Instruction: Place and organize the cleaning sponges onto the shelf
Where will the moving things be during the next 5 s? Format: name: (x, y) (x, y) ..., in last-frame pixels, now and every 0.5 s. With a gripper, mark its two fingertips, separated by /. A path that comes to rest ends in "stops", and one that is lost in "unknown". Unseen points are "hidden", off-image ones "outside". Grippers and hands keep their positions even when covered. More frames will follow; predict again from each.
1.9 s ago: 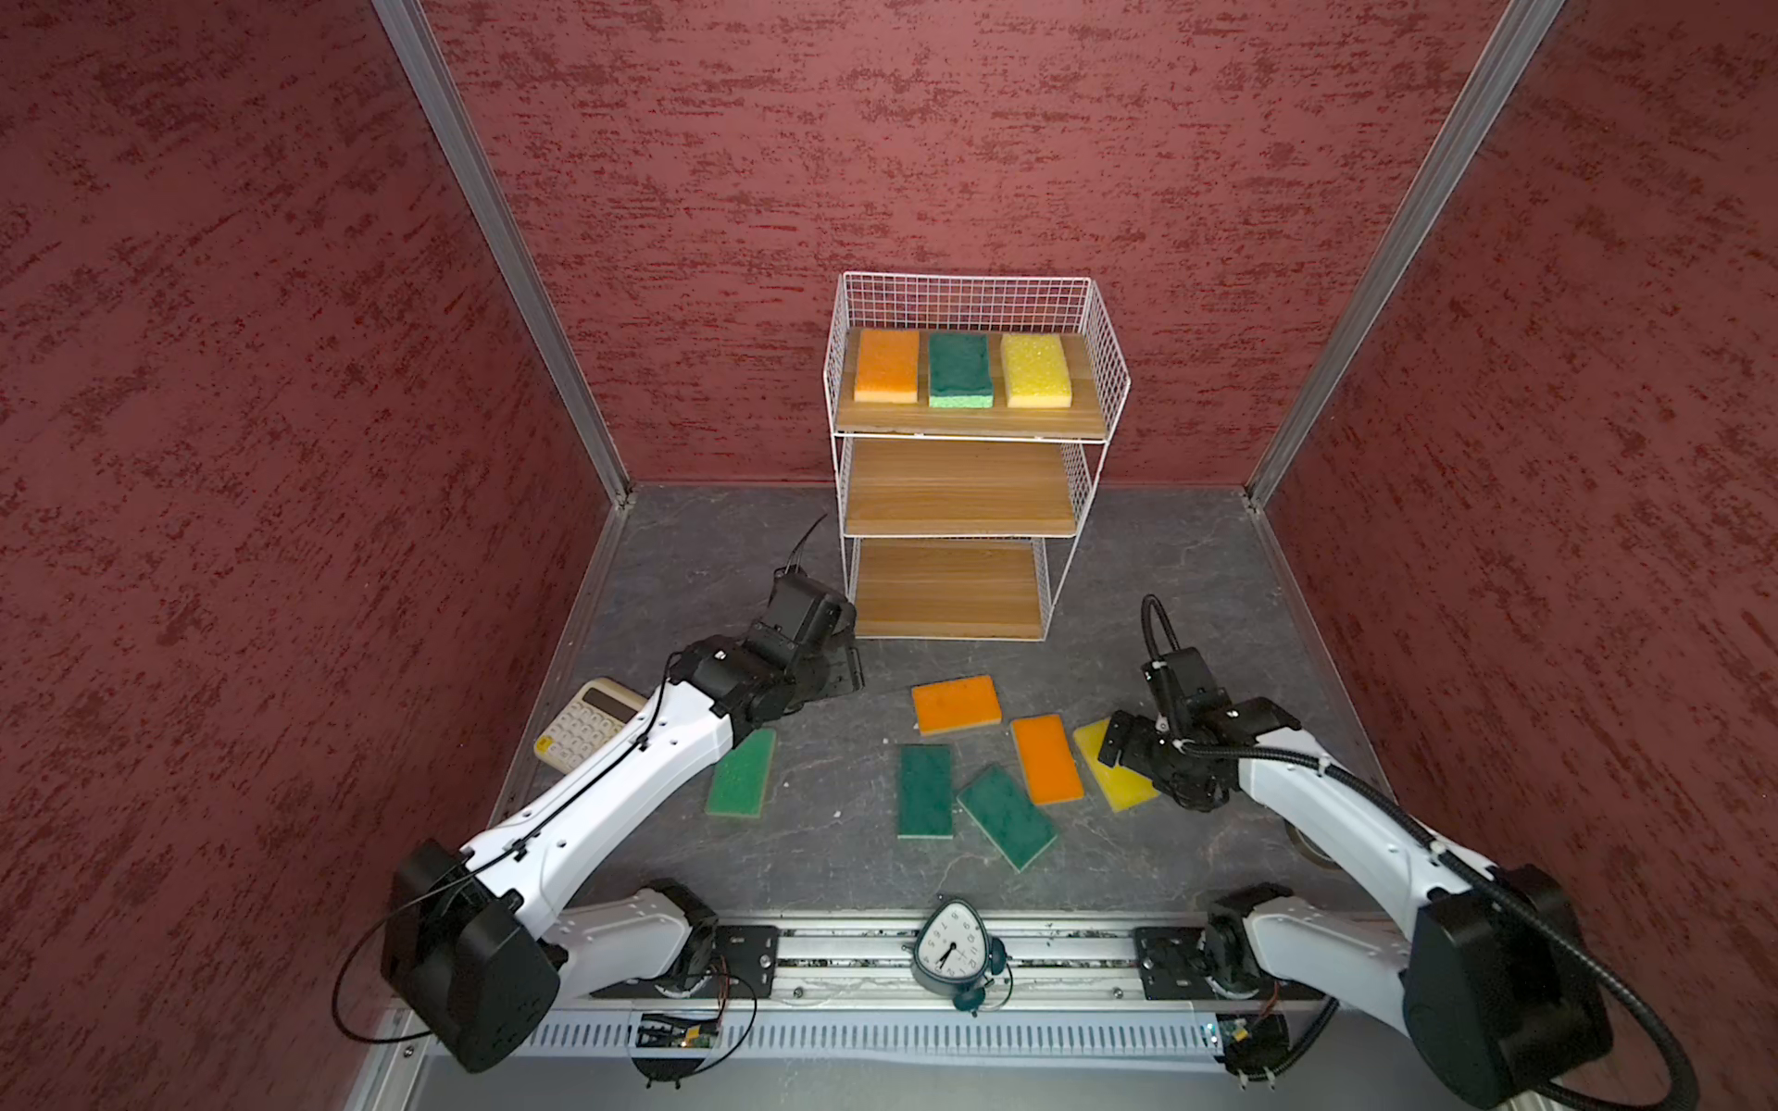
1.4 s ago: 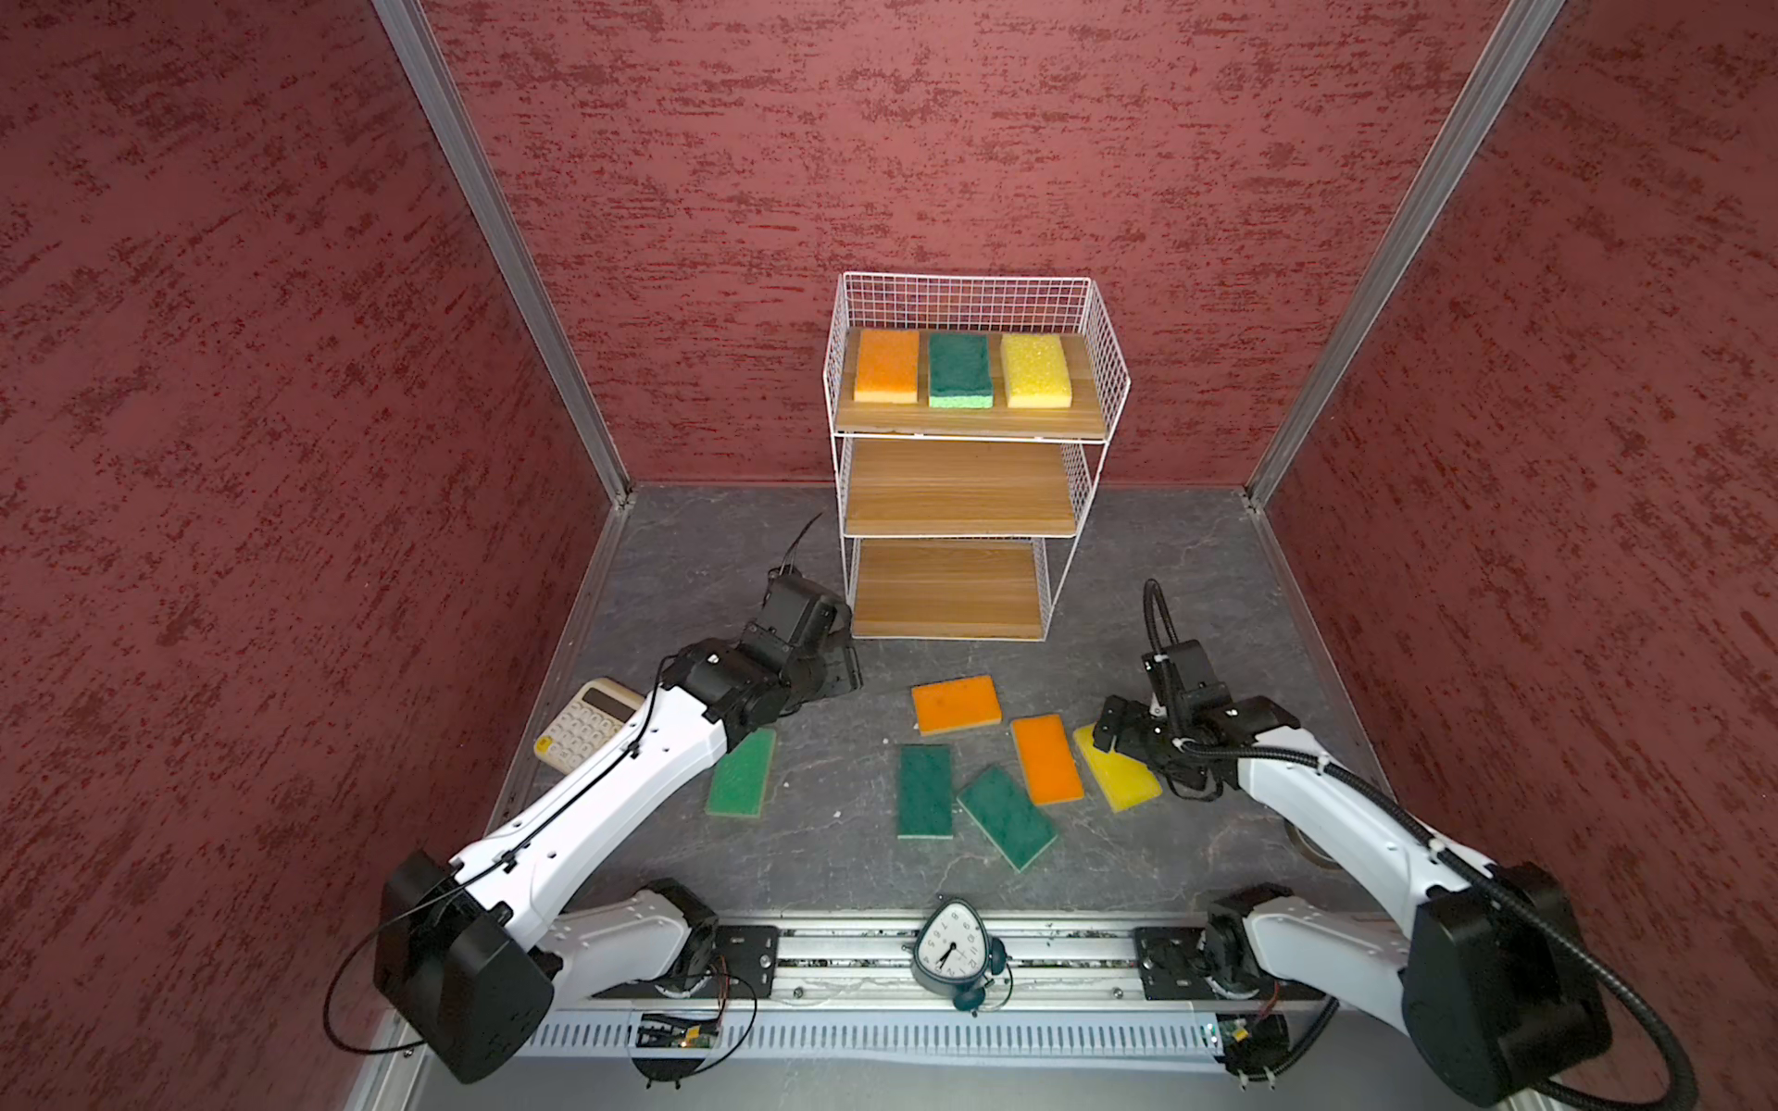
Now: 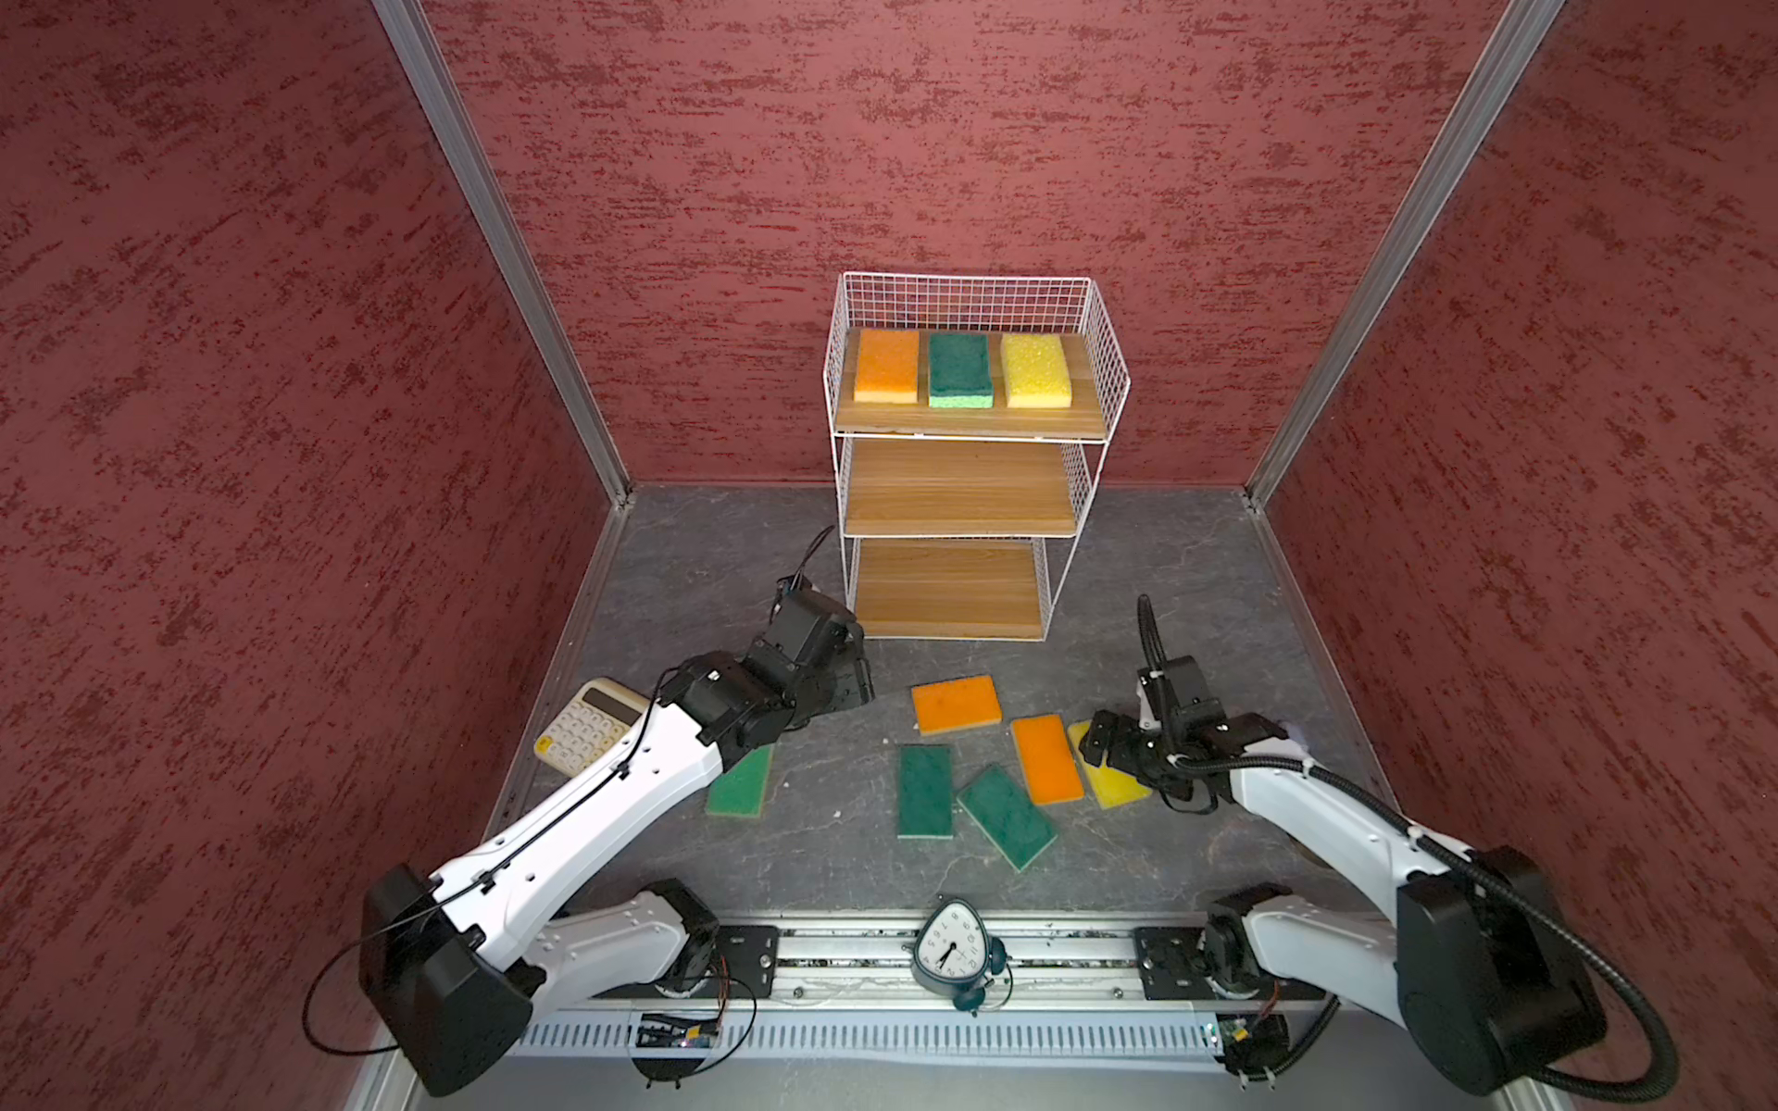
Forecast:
yellow sponge: (1108, 764) (1107, 764) (1106, 764) (1106, 753) (1107, 744) (1109, 743) (1111, 742) (1100, 730) hidden hidden (1100, 702)
robot's left gripper: (819, 678)/(868, 668) (815, 689)/(865, 678) (810, 694)/(860, 683) (805, 694)/(855, 683) (803, 696)/(853, 685) (800, 700)/(849, 688) (797, 713)/(847, 702) stops

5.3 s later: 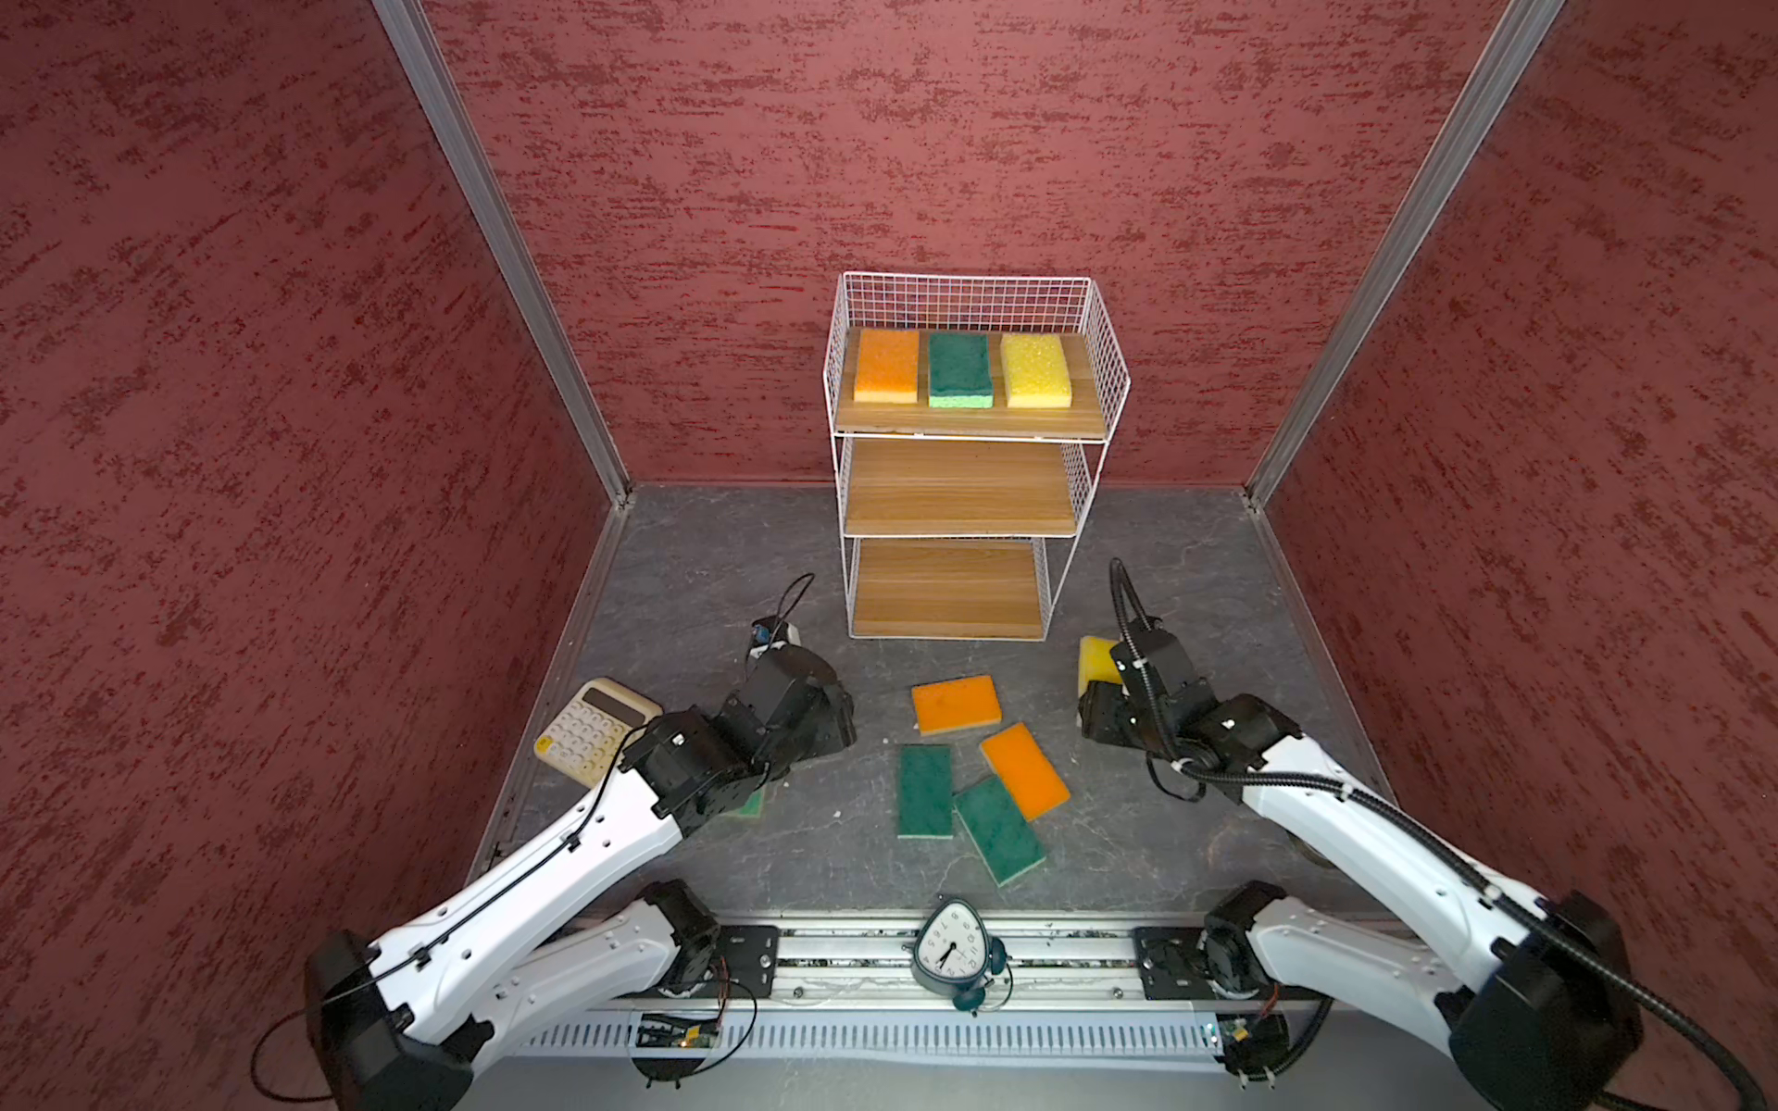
yellow sponge: (1100, 672) (1057, 599) (1020, 555) (1022, 517) (1020, 489) (1019, 478) (1019, 479) (1027, 475) (1036, 475) (1039, 487) (1039, 494)
robot's left gripper: (803, 714)/(851, 702) (797, 699)/(845, 689) (785, 685)/(832, 674) (786, 678)/(832, 667) (792, 673)/(837, 664) (801, 667)/(845, 659) stops
robot's right gripper: (1082, 705)/(1125, 712) (1035, 631)/(1078, 634) (1001, 598)/(1044, 598) (1002, 558)/(1046, 558) (998, 529)/(1042, 528) (1001, 510)/(1046, 511) (994, 520)/(1041, 519) (1009, 509)/(1057, 509) (1019, 503)/(1068, 504) stops

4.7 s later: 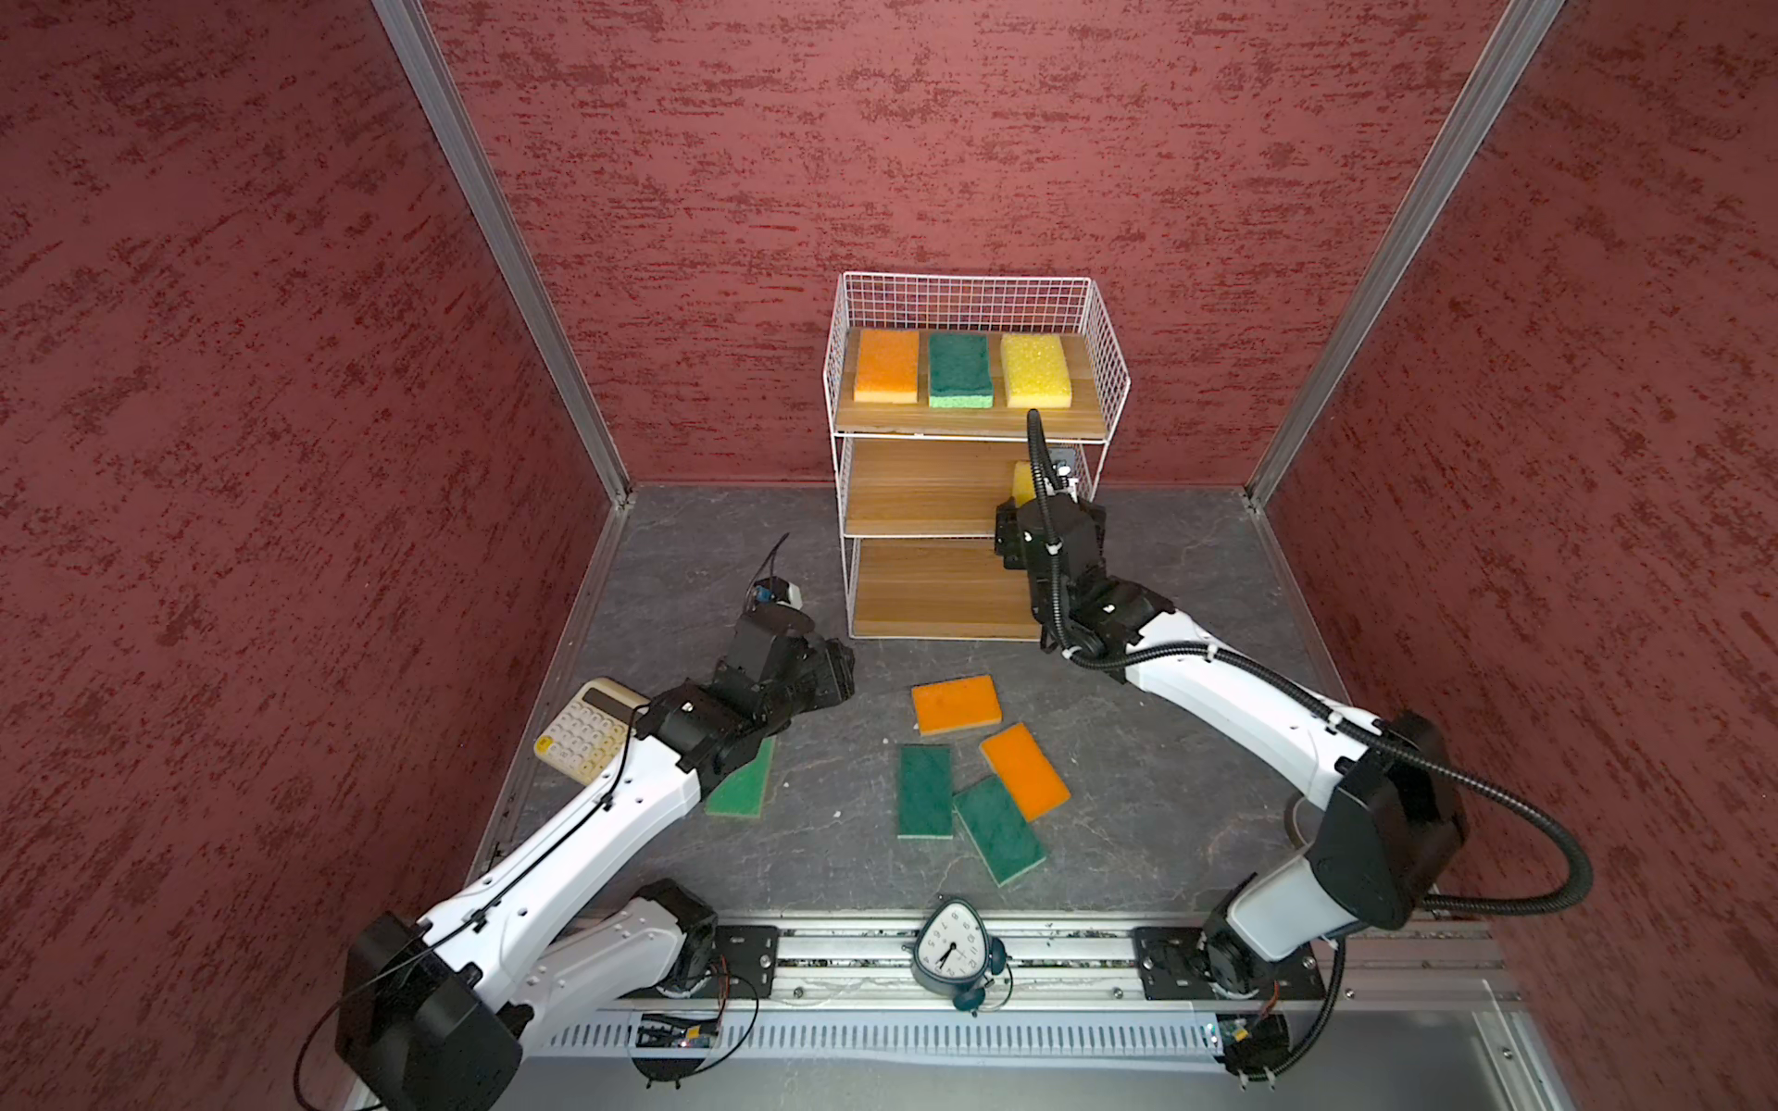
robot's right gripper: (1018, 501)/(1078, 502) (1016, 507)/(1081, 507) (1015, 512)/(1081, 512) (1016, 516)/(1072, 517) (1021, 519)/(1069, 517) (1018, 521)/(1066, 516) (1015, 519)/(1074, 512) (1022, 517)/(1089, 512) (1044, 517)/(1100, 515) (1058, 556)/(1059, 556) (1062, 544)/(1063, 544)

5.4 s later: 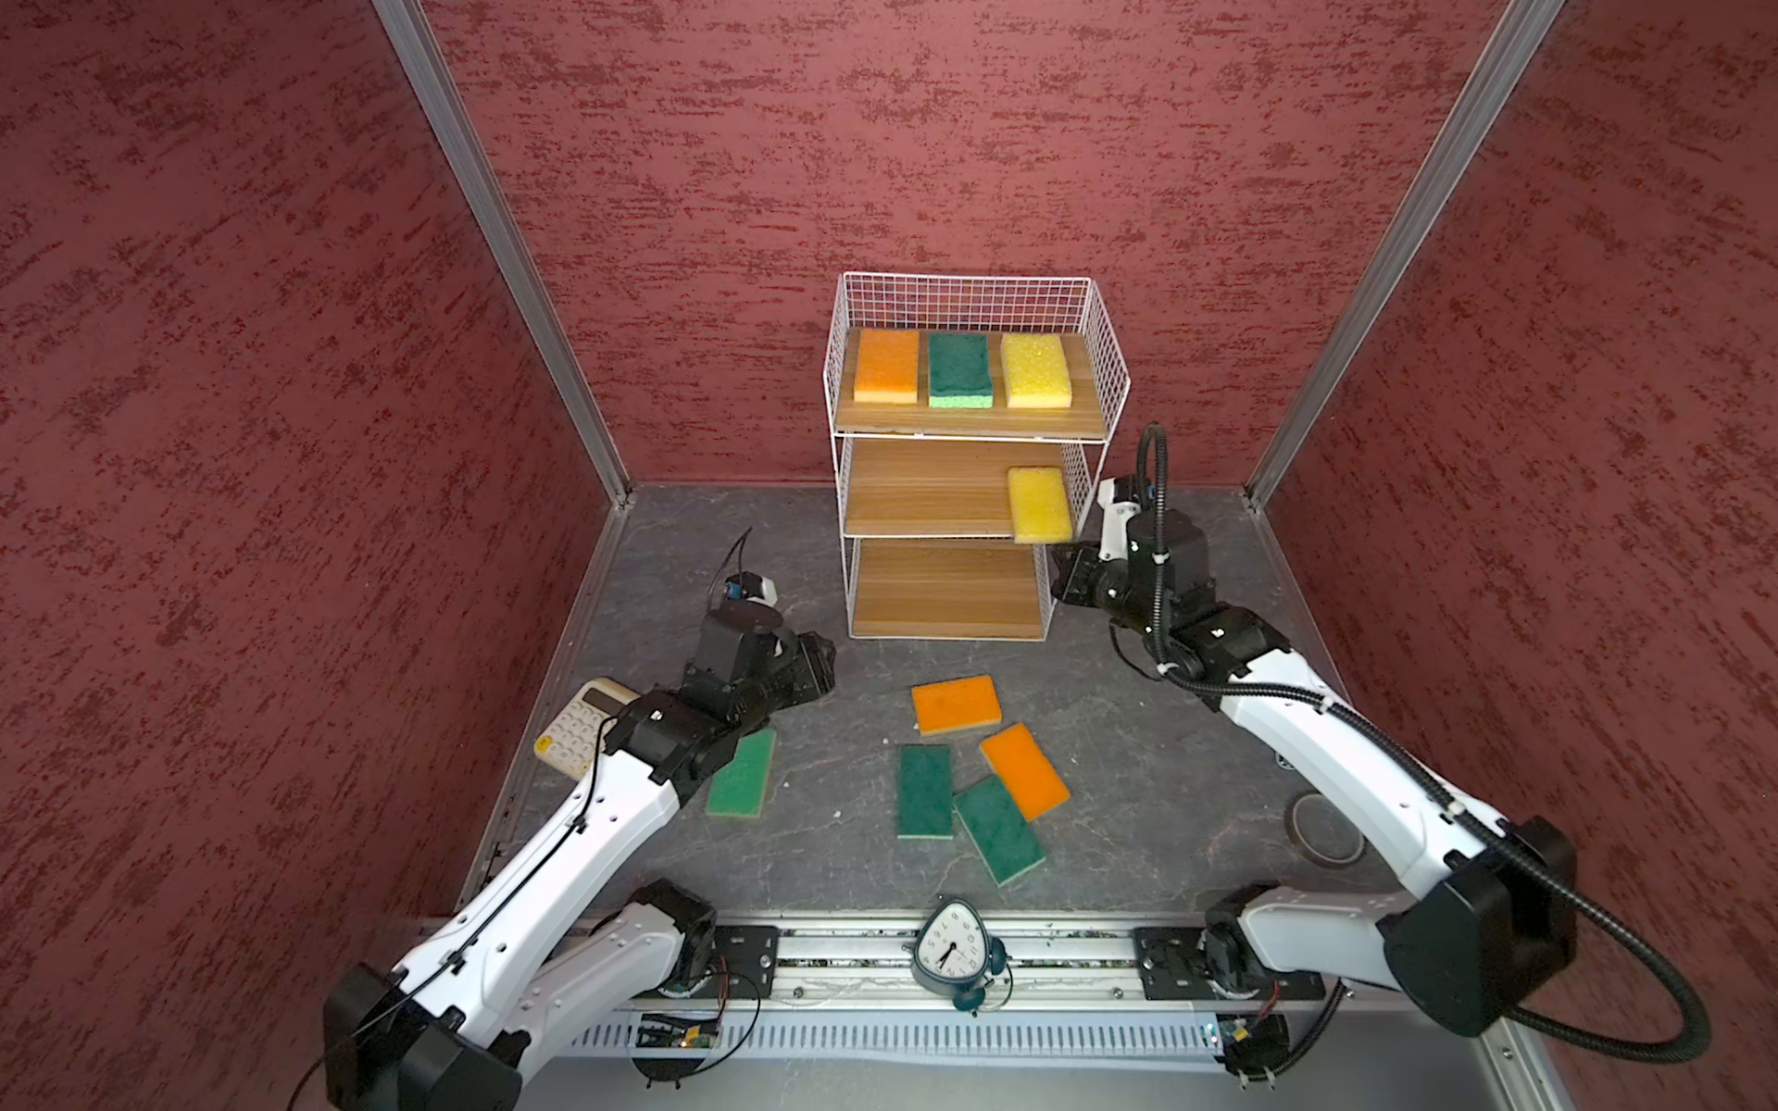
robot's left gripper: (792, 659)/(833, 647) (793, 657)/(833, 646) (792, 656)/(831, 645) (789, 655)/(829, 644) (790, 655)/(829, 644) (792, 653)/(831, 642) (795, 662)/(833, 651) (795, 660)/(833, 649) (796, 660)/(835, 649) (786, 675)/(833, 665) (833, 701)/(889, 712)
robot's right gripper: (1058, 549)/(1058, 549) (1049, 552)/(1050, 552) (1054, 542)/(1055, 542) (1051, 536)/(1052, 536) (1047, 532)/(1048, 532) (1044, 526)/(1045, 526) (1040, 519)/(1041, 519) (1035, 515)/(1036, 515) (1031, 515)/(1032, 515) (1067, 544)/(1082, 544) (1141, 589)/(1184, 602)

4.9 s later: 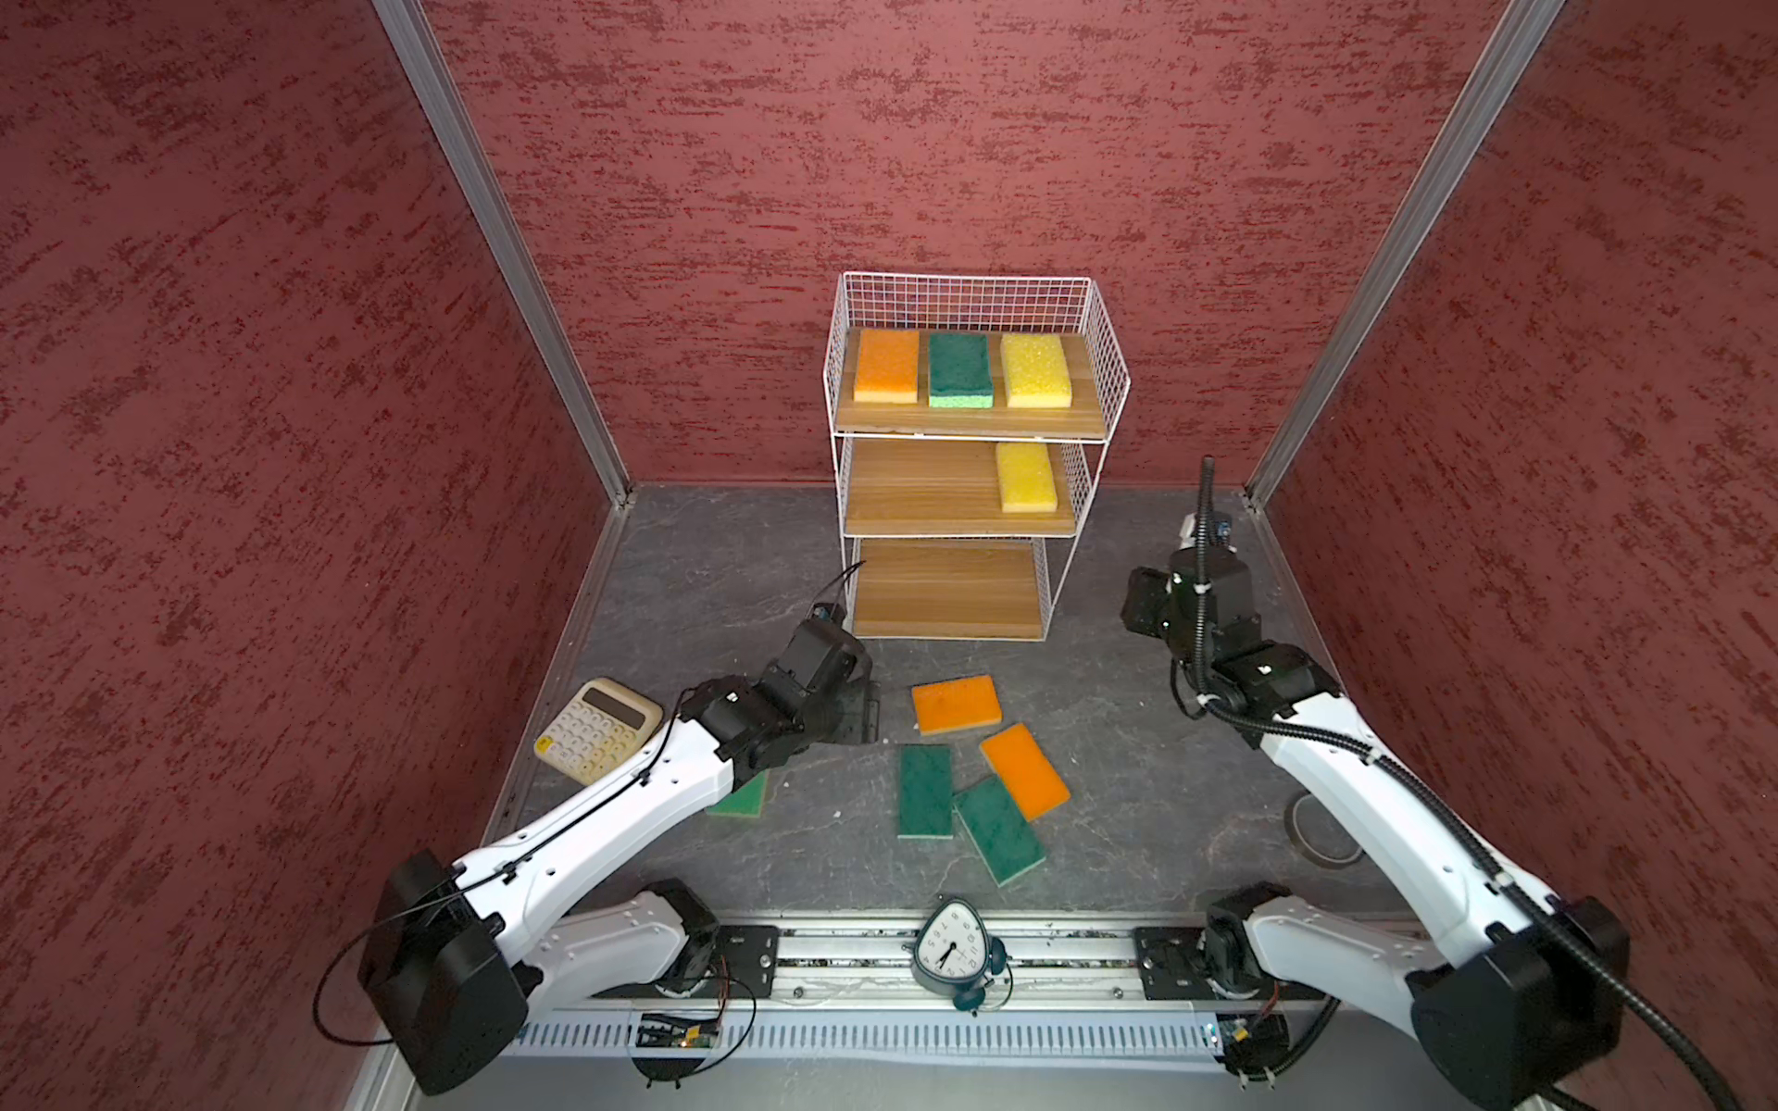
orange sponge: (956, 705) (956, 705) (956, 705) (956, 705) (939, 703) (887, 717) (859, 733) stops
robot's left gripper: (823, 699)/(878, 705) (864, 699)/(913, 710) (901, 697)/(945, 701) (911, 707)/(944, 707) (916, 701)/(923, 700) (846, 714)/(850, 712) (816, 770)/(837, 760) (788, 750)/(849, 743) (814, 724)/(870, 718) (825, 746)/(881, 744) (831, 769)/(889, 777)
robot's right gripper: (1130, 577)/(1172, 587) (1119, 609)/(1164, 623) (1110, 624)/(1155, 638) (1110, 622)/(1155, 636) (1111, 628)/(1156, 642) (1109, 623)/(1151, 637) (1096, 622)/(1137, 636) stops

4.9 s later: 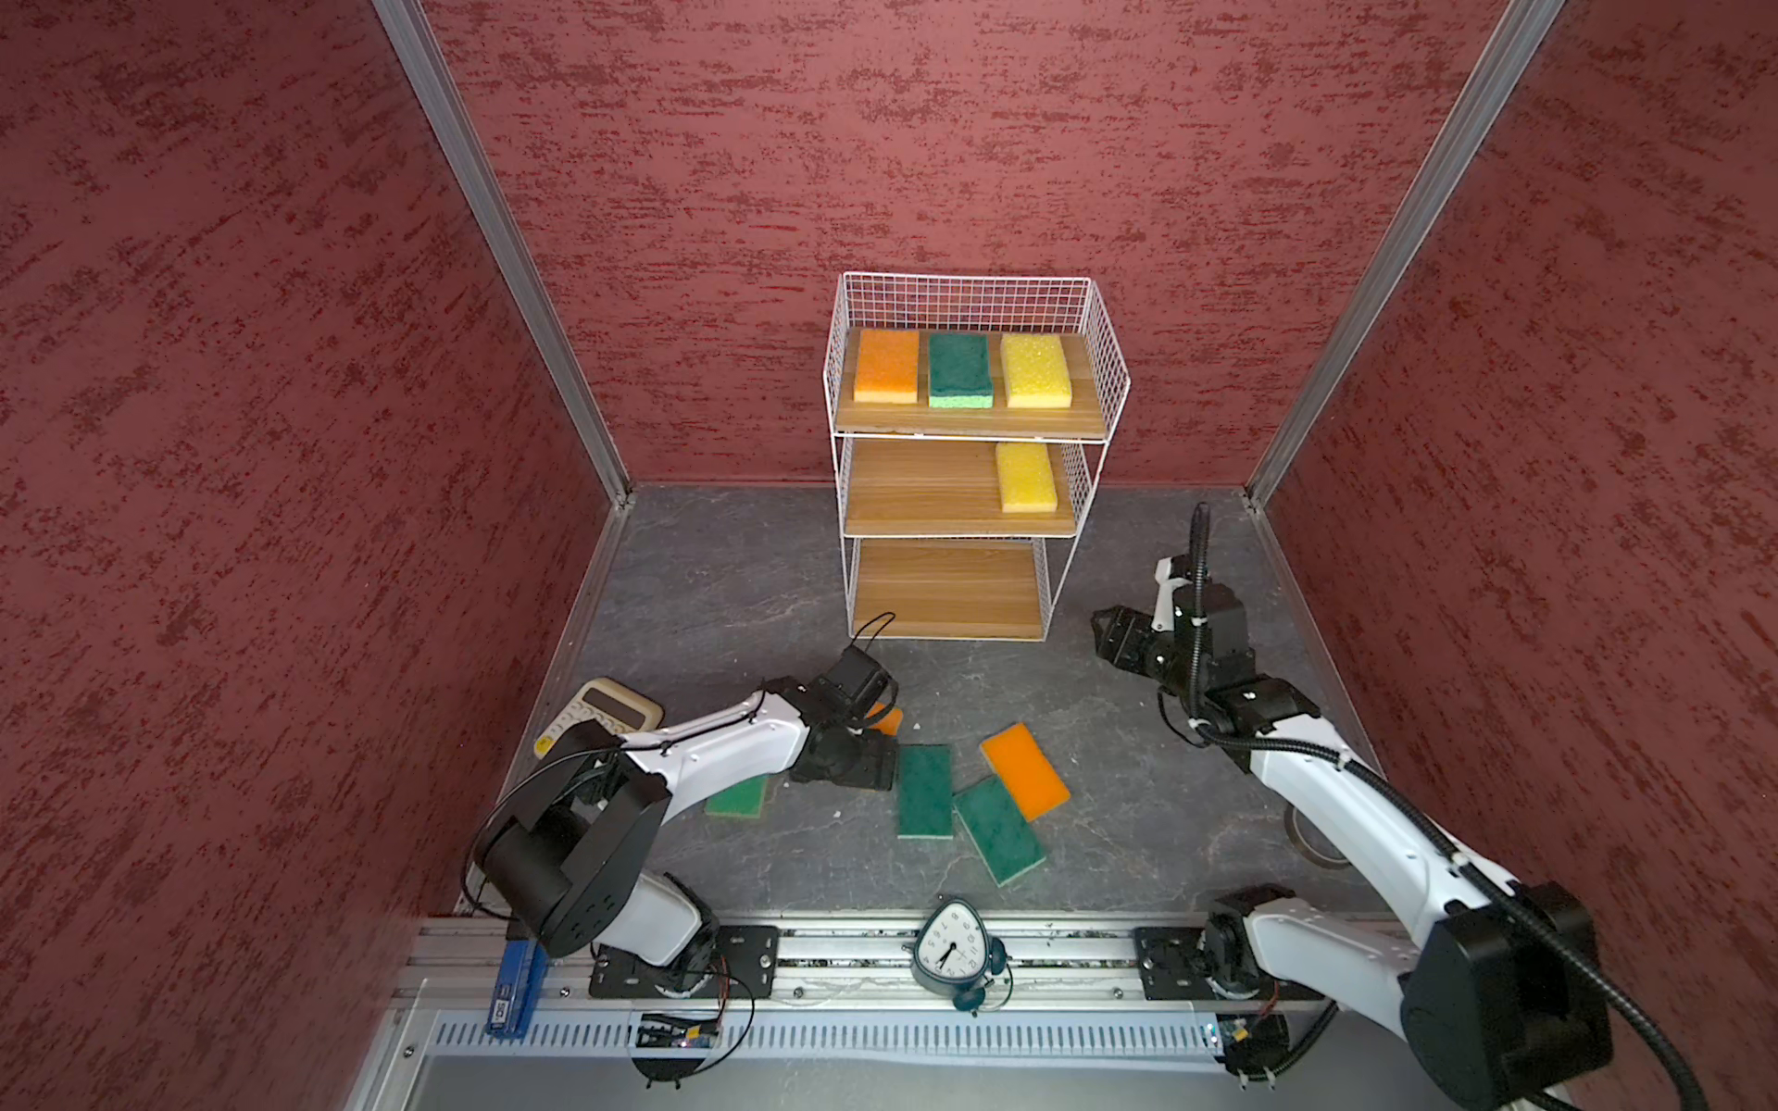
orange sponge: (858, 736) hidden hidden hidden (928, 539) (940, 518) (955, 491) (963, 473) stops
robot's left gripper: (831, 769)/(889, 776) (830, 765)/(883, 778) (843, 764)/(882, 773) (853, 688)/(895, 689) (888, 605)/(930, 604) (929, 529)/(973, 531) (937, 515)/(979, 516) (937, 514)/(979, 514) (936, 505)/(977, 503) stops

